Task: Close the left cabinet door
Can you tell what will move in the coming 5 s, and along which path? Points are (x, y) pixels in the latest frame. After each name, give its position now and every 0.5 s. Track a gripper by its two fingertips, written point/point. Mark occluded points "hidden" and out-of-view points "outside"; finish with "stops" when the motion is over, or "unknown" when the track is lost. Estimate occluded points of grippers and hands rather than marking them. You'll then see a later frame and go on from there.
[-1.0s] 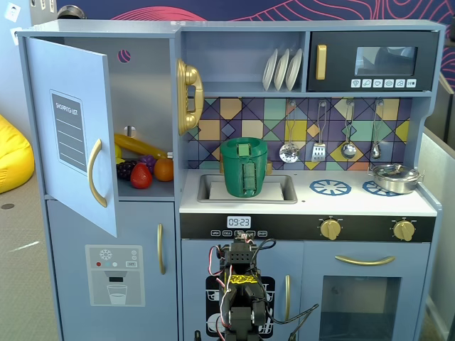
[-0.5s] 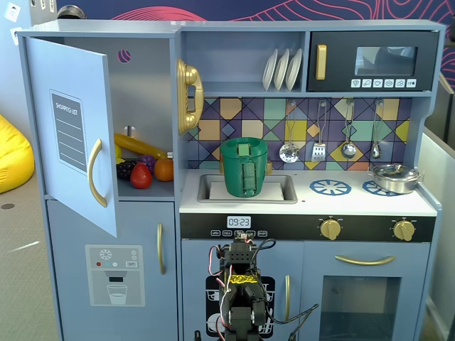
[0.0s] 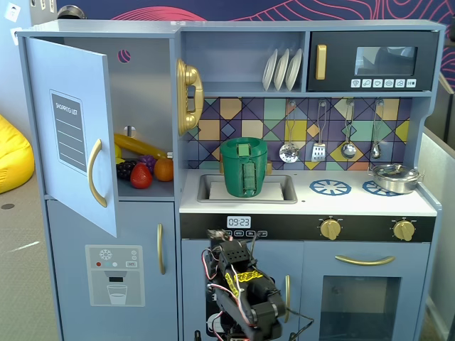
light blue cabinet door with shopping list: (73, 131) (73, 131) (73, 131) (73, 131) (75, 131) (91, 124) (101, 118) stops
gripper: (229, 309)/(229, 309) (174, 263)/(174, 263) (128, 223)/(128, 223) (95, 213)/(95, 213) (90, 201)/(90, 201) (117, 189)/(117, 189) (156, 165)/(156, 165) (159, 161)/(159, 161) (191, 211)/(191, 211) (249, 286)/(249, 286) (250, 305)/(250, 305)

